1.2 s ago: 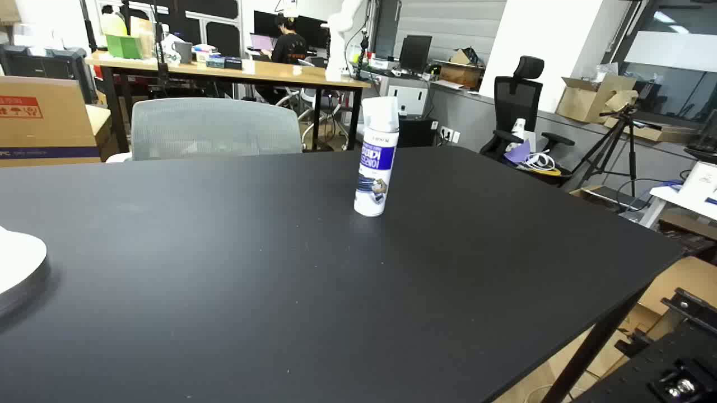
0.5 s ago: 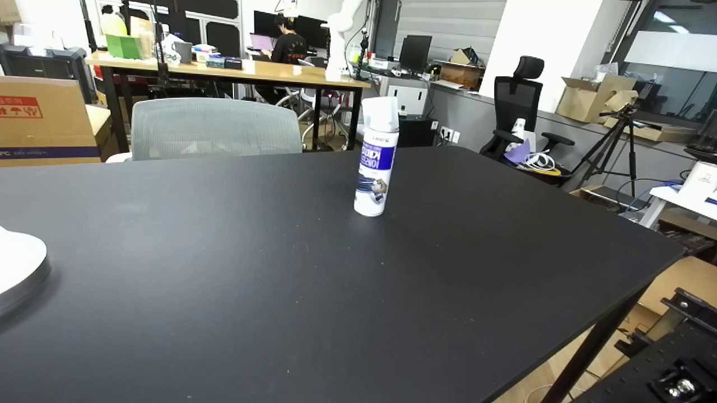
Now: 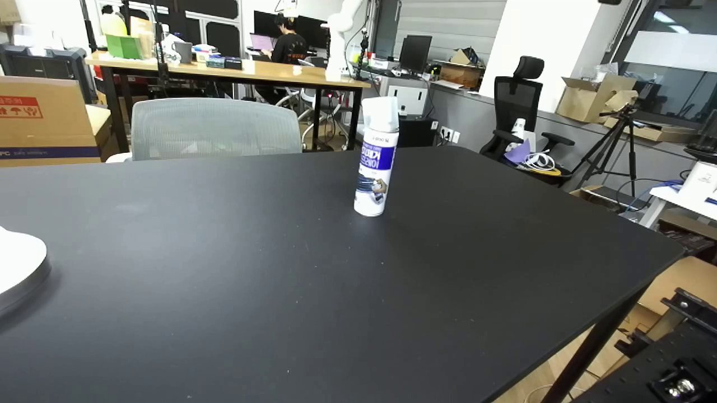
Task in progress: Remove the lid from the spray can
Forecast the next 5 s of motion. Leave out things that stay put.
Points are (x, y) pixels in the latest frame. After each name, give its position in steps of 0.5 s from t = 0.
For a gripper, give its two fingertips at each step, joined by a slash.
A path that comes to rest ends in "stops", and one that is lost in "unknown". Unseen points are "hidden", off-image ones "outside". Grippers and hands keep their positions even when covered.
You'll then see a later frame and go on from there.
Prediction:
translucent plastic lid: (380, 114) (380, 114) (380, 114) (380, 114) (380, 114) (380, 114) (380, 114) (376, 112) (365, 96) (352, 104) (339, 131)
black robot gripper: (602, 1)/(615, 2) (539, 24)/(557, 24) (476, 47)/(498, 46) (428, 67)/(454, 63) (412, 79)/(437, 72) (394, 91)/(419, 82) (375, 103)/(401, 92) (367, 106)/(390, 98) (357, 90)/(380, 83) (344, 98)/(368, 91) (332, 127)/(357, 118)

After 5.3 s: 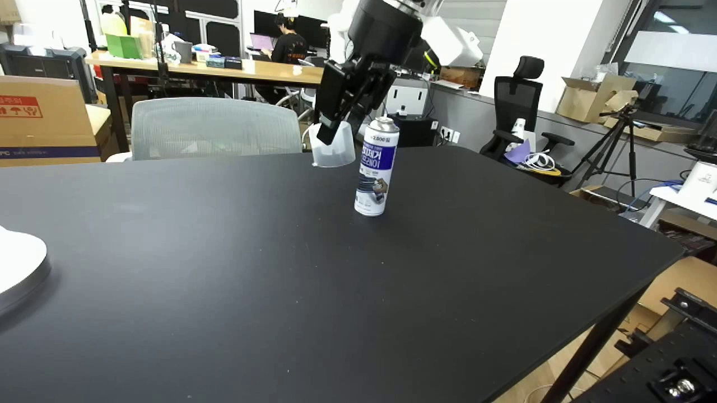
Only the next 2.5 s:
translucent plastic lid: (333, 146) (337, 145) (339, 168) (334, 198) (341, 215) (343, 223)
black robot gripper: (325, 142)/(351, 133) (327, 142)/(355, 133) (326, 165)/(359, 158) (320, 196)/(354, 190) (326, 215)/(362, 208) (324, 223)/(371, 214)

